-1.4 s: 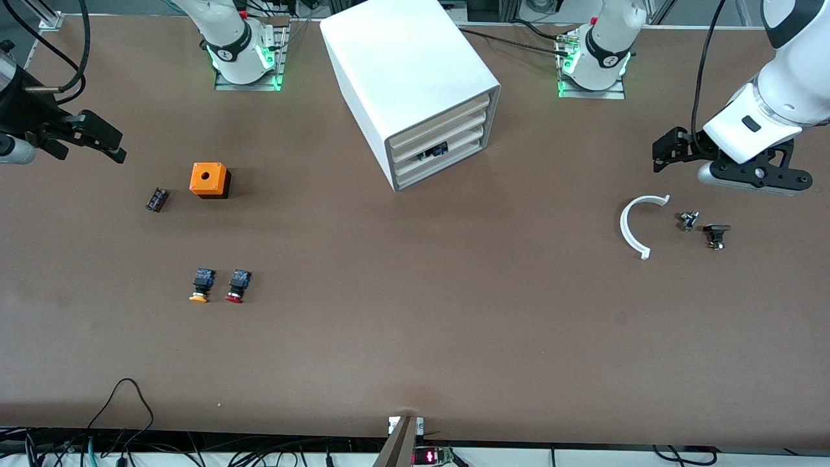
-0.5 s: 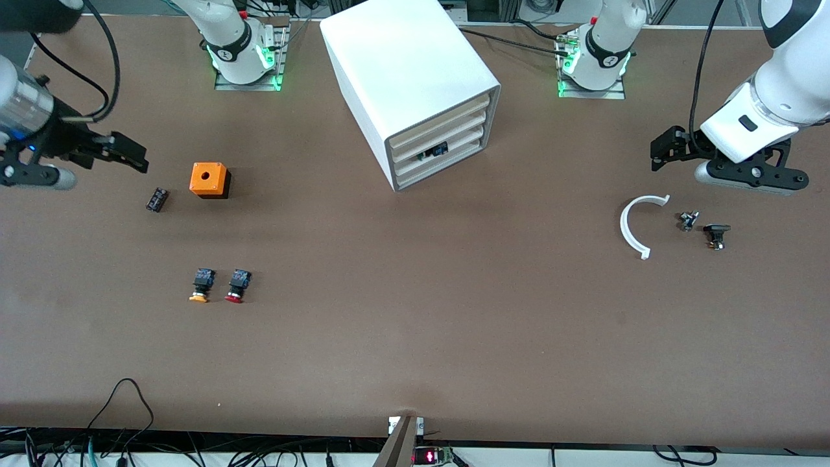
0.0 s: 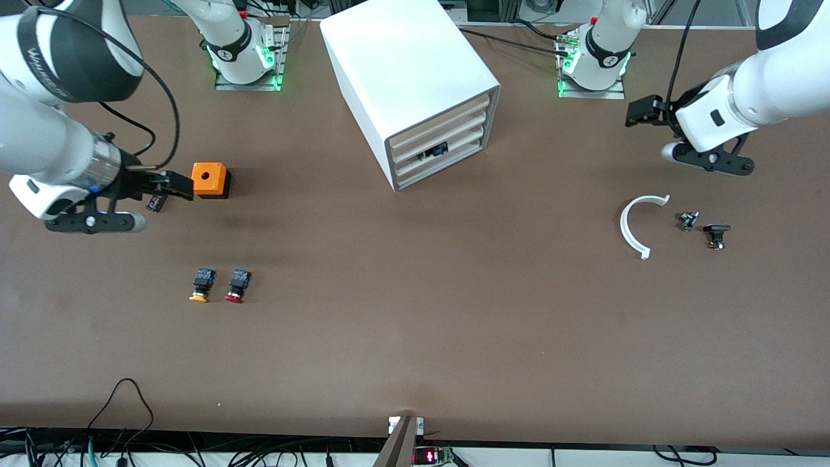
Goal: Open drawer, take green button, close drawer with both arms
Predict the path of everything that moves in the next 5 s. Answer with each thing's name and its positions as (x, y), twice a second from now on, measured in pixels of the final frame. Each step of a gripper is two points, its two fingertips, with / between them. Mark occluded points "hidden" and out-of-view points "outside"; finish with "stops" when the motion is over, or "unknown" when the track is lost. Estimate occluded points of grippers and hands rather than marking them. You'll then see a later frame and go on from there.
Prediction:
green push button: (433, 150) (433, 150) (433, 150) (433, 150) (433, 150) (433, 150) (434, 151) (443, 164) (462, 194) (473, 214) (473, 214)
white drawer: (416, 125) (416, 125) (416, 125) (416, 125) (416, 125) (416, 125) (417, 125) (426, 136) (446, 163) (456, 180) (456, 180)
robot's left gripper: (627, 120)/(671, 131) (576, 110)/(604, 131) (536, 146)/(547, 172) (494, 156)/(501, 180) (463, 146)/(467, 166) (453, 145)/(455, 159) (451, 145)/(451, 148) (458, 155)/(458, 159) (484, 191)/(484, 194) (492, 210)/(493, 214) (504, 202)/(508, 217)
robot's right gripper: (144, 196)/(191, 196) (157, 207)/(204, 206) (179, 200)/(226, 203) (195, 184)/(242, 186) (215, 179)/(262, 179) (210, 184)/(258, 188) (213, 191)/(260, 198) (240, 198)/(283, 212) (302, 191)/(336, 217) (392, 188)/(419, 219) (435, 185)/(457, 214)

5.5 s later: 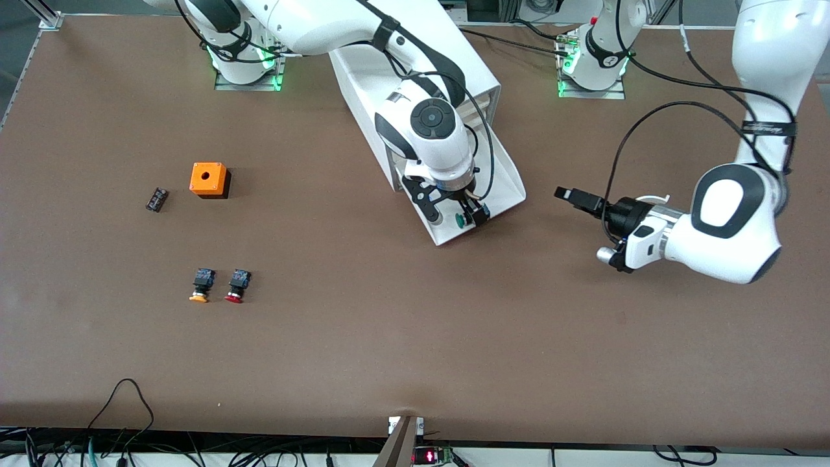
green push button: (473, 214) (473, 214) (472, 214) (468, 215) (448, 224) (393, 240) (334, 267) (289, 288) (280, 290) stops
white drawer: (456, 180) (456, 180) (456, 180) (456, 180) (456, 180) (456, 180) (456, 180) (454, 177) (444, 163) (429, 141) (419, 128)
robot's left gripper: (557, 192)/(575, 202) (575, 193)/(609, 199) (586, 199)/(631, 206) (603, 211)/(651, 216) (582, 232)/(627, 233) (523, 239)/(560, 229) (494, 239)/(526, 224) (484, 237)/(515, 222) (465, 220)/(497, 207) (445, 193)/(477, 183) (436, 178)/(468, 170)
robot's right gripper: (457, 192)/(477, 220) (465, 194)/(484, 221) (473, 199)/(486, 217) (471, 204)/(480, 216) (453, 212)/(464, 224) (391, 224)/(406, 232) (315, 250)/(332, 253) (280, 274)/(296, 276) (272, 280)/(287, 280) (269, 278)/(284, 279) (246, 285)/(282, 288)

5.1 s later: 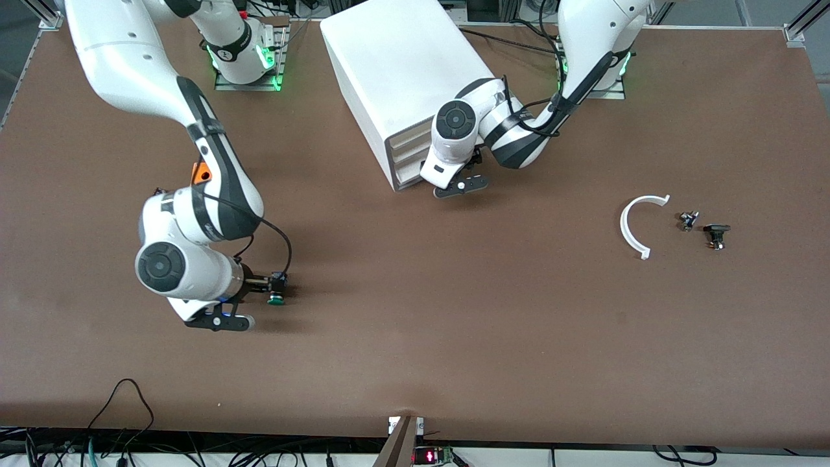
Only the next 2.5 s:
robot's left gripper: (433, 174)/(465, 166) (429, 167)/(460, 159) (441, 174)/(475, 166) (498, 190)/(539, 189) (595, 202)/(644, 212) (672, 178)/(724, 187)
robot's right gripper: (238, 284)/(275, 287) (177, 275)/(219, 279) (112, 241)/(161, 246) (94, 187)/(146, 191) (86, 160)/(140, 164) (73, 152)/(127, 158)

